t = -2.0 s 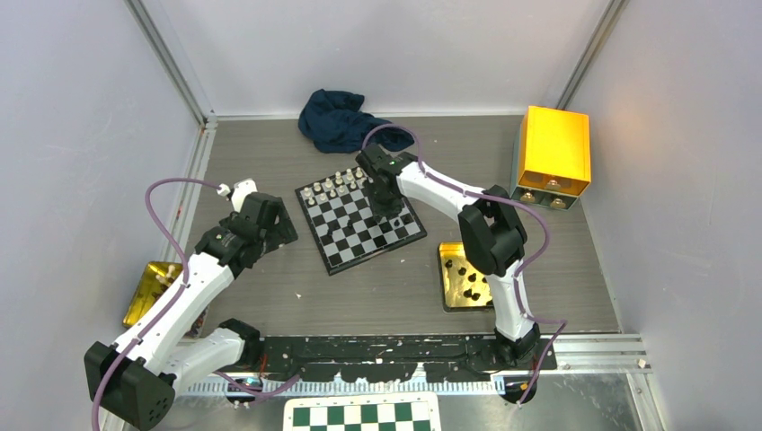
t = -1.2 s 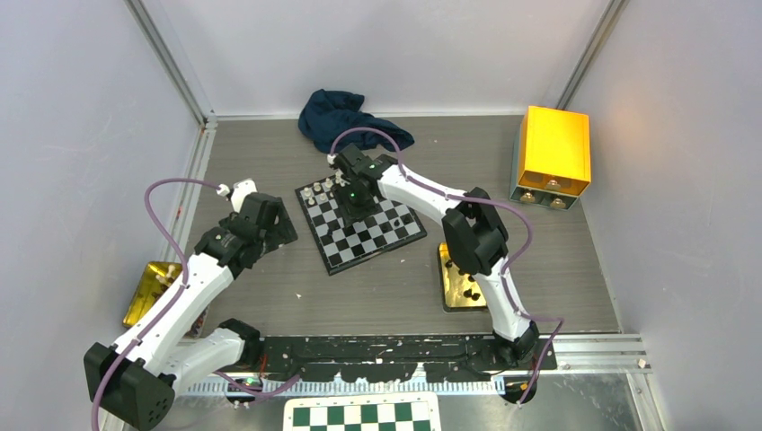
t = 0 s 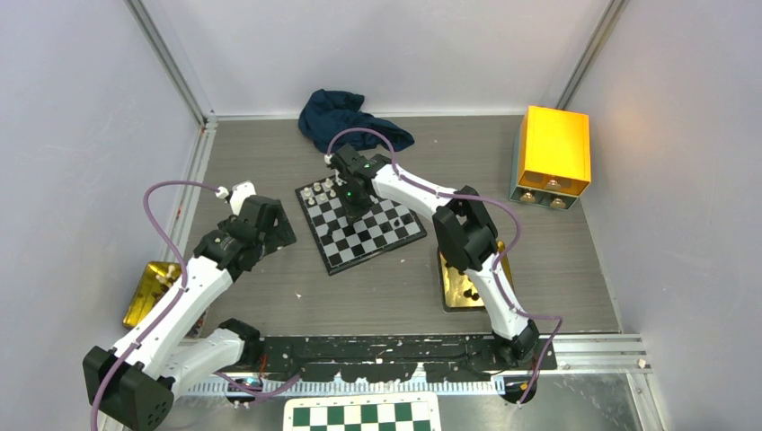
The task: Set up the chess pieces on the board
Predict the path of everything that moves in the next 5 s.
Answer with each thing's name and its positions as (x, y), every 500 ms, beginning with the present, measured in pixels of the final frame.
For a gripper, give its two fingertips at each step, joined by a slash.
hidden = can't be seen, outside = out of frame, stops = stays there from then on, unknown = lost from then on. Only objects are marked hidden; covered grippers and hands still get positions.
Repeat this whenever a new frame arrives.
black chess pawn: (350, 221) (356, 221) (369, 224) (374, 230) stops
right gripper: (348, 221)/(354, 219) (354, 221)/(360, 219) (366, 224)/(372, 222) (371, 228)/(377, 226) (371, 230)/(377, 227) (370, 230)/(380, 226) (362, 221)/(371, 217) (353, 211)/(362, 208) (342, 217)/(351, 214) (334, 223)/(344, 219) (334, 225)/(343, 222)

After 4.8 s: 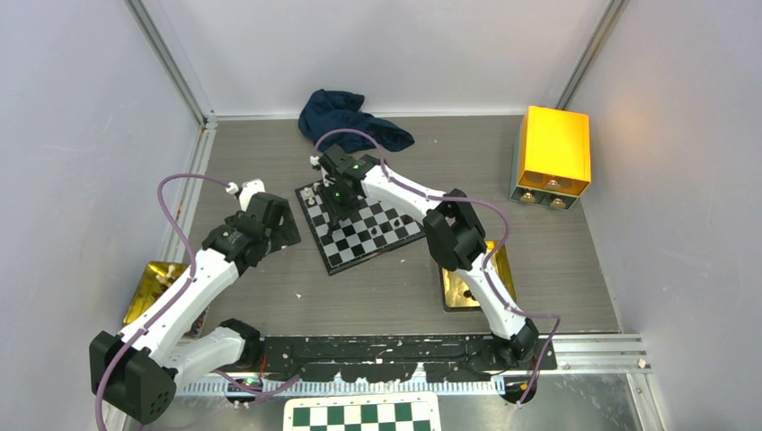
black chess pawn: (338, 226) (338, 226) (345, 224) (357, 230) (363, 234) stops
right gripper: (333, 225)/(343, 221) (336, 225)/(342, 223) (343, 223)/(349, 220) (355, 228)/(360, 226) (360, 232)/(366, 230) (359, 234)/(367, 231) (352, 233)/(362, 229) (341, 229)/(350, 226) (330, 226)/(339, 222) (326, 229)/(335, 225) (326, 231)/(334, 228)

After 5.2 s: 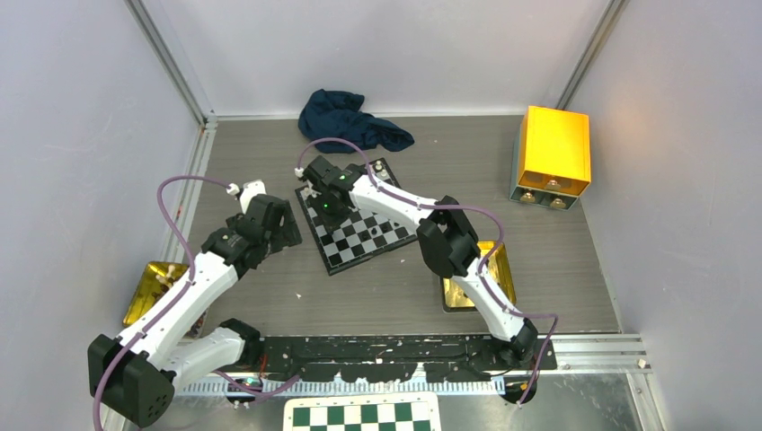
black chess pawn: (330, 231) (332, 231) (341, 234) (350, 237) stops
left gripper: (298, 242)/(279, 250) (299, 242)/(280, 250) (300, 242)/(281, 250) (301, 242)/(282, 250) (301, 242)/(282, 250) (302, 242)/(283, 250) (302, 242)/(283, 250) (304, 240)/(285, 247) (333, 228)/(313, 233) (366, 222)/(345, 224) (383, 233)/(363, 228)
right gripper: (327, 231)/(333, 229) (330, 230)/(336, 227) (339, 233)/(345, 230) (347, 236)/(353, 233) (349, 237)/(355, 235) (349, 237)/(356, 234) (347, 234)/(357, 230) (347, 217)/(356, 213) (404, 221)/(413, 222) (462, 242)/(470, 247) (480, 264)/(487, 270)

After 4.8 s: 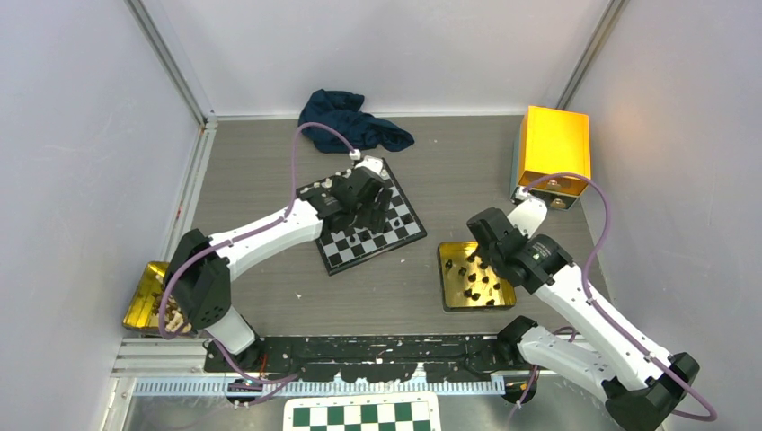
left gripper: (382, 231)/(362, 227) (383, 237)/(366, 229) (381, 237)/(363, 230) (380, 237)/(362, 230) (380, 237)/(362, 230) (380, 238)/(362, 231) (380, 239)/(362, 232) (373, 227)/(352, 224) (316, 226)/(294, 232) (295, 241)/(272, 249) (291, 245)/(267, 254)
right gripper: (479, 261)/(486, 267) (482, 270)/(489, 277) (482, 276)/(489, 283) (482, 276)/(489, 283) (483, 277)/(489, 283) (484, 277)/(488, 282) (485, 276)/(489, 281) (485, 240)/(489, 245) (421, 217)/(427, 220) (356, 230)/(362, 229) (342, 237)/(348, 235)

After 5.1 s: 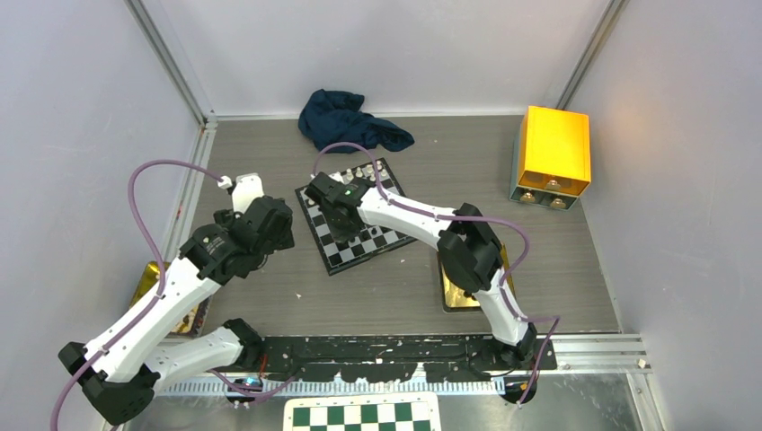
left gripper: (289, 246)/(265, 256) (292, 246)/(268, 256) (292, 246)/(268, 256) (293, 246)/(269, 256) (293, 246)/(269, 256) (294, 246)/(270, 256) (294, 246)/(270, 256) (295, 247)/(271, 256) (301, 245)/(277, 253) (317, 237)/(294, 243) (326, 231)/(305, 236)
right gripper: (338, 239)/(344, 237) (337, 239)/(343, 237) (337, 242)/(343, 239) (337, 242)/(343, 239) (337, 243)/(343, 240) (338, 245)/(344, 243) (337, 245)/(346, 242) (337, 241)/(346, 238) (348, 234)/(357, 231) (397, 230)/(406, 232) (462, 249)/(469, 256)

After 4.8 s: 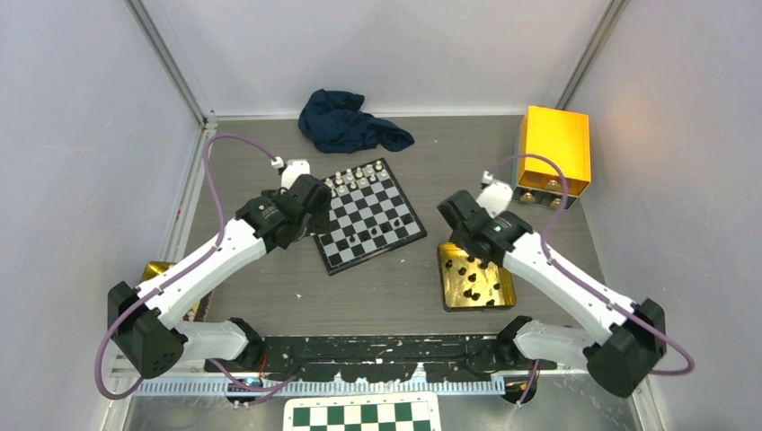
left gripper: (326, 231)/(305, 236) (326, 231)/(305, 236) (327, 231)/(305, 236) (327, 232)/(306, 236) (327, 232)/(306, 237) (328, 232)/(306, 237) (328, 231)/(307, 236) (329, 231)/(307, 236) (324, 230)/(303, 235) (302, 228)/(280, 235) (277, 230)/(252, 240)
right gripper: (454, 242)/(461, 249) (479, 264)/(486, 271) (487, 272)/(494, 280) (490, 277)/(497, 284) (492, 281)/(499, 288) (493, 283)/(500, 289) (494, 283)/(499, 288) (491, 273)/(495, 278) (469, 238)/(474, 242) (410, 226)/(416, 228) (351, 232)/(357, 231)

